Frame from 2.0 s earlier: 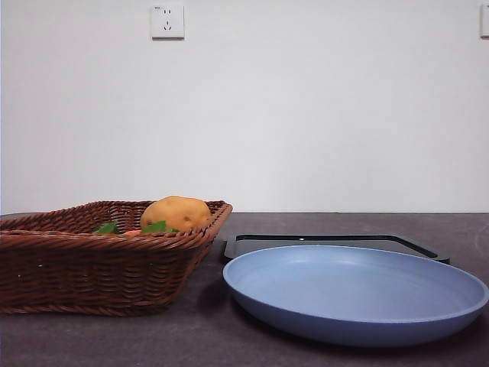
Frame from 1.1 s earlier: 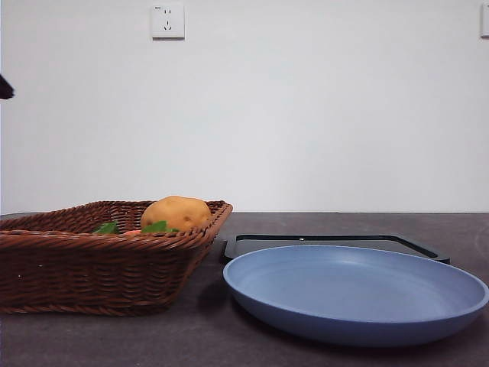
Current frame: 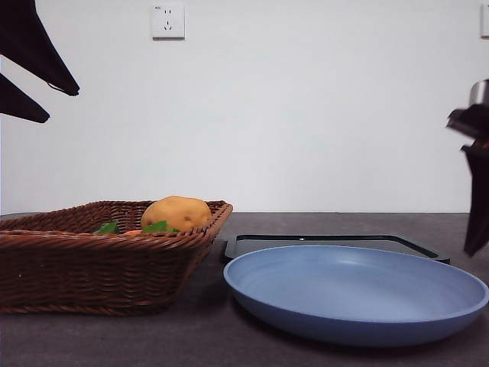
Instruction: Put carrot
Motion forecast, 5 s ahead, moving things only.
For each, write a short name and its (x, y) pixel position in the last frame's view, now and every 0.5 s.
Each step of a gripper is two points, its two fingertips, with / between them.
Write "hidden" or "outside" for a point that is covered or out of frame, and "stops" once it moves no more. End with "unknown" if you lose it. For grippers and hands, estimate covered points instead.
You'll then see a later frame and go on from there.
toy carrot with green leaves: (141, 238) (141, 238) (141, 238) (138, 238) (121, 240) (243, 51) (333, 142) (348, 198) (331, 209) (315, 224) (313, 228)
blue plate: (356, 294) (357, 294) (379, 254) (390, 173) (394, 165) (393, 180) (391, 197) (386, 223) (355, 221) (329, 232) (326, 239)
left gripper: (77, 92)/(47, 119) (78, 92)/(48, 120) (118, 101)/(77, 134) (169, 196)/(127, 207) (149, 241)/(124, 243) (274, 40)/(230, 50) (365, 136)/(319, 149) (368, 97)/(324, 121) outside outside outside
right gripper: (468, 254)/(487, 264) (453, 290)/(468, 299) (486, 242)/(487, 250) outside outside outside (487, 185)/(487, 193) (487, 211)/(487, 219) (438, 216)/(444, 220) (396, 231)/(403, 233) (388, 210)/(412, 220)

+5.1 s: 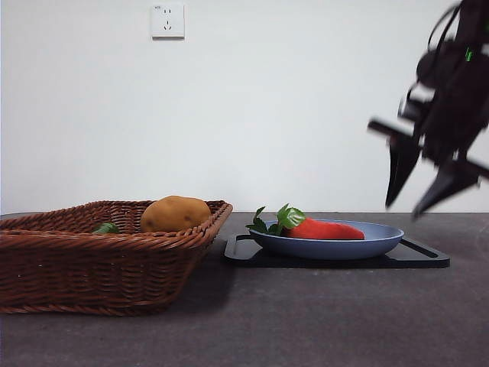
right gripper: (387, 206)/(414, 218) (398, 101)/(409, 105) (385, 28)/(389, 29) (423, 13)/(426, 15) (450, 53)/(453, 57) (452, 62)/(456, 67) stops

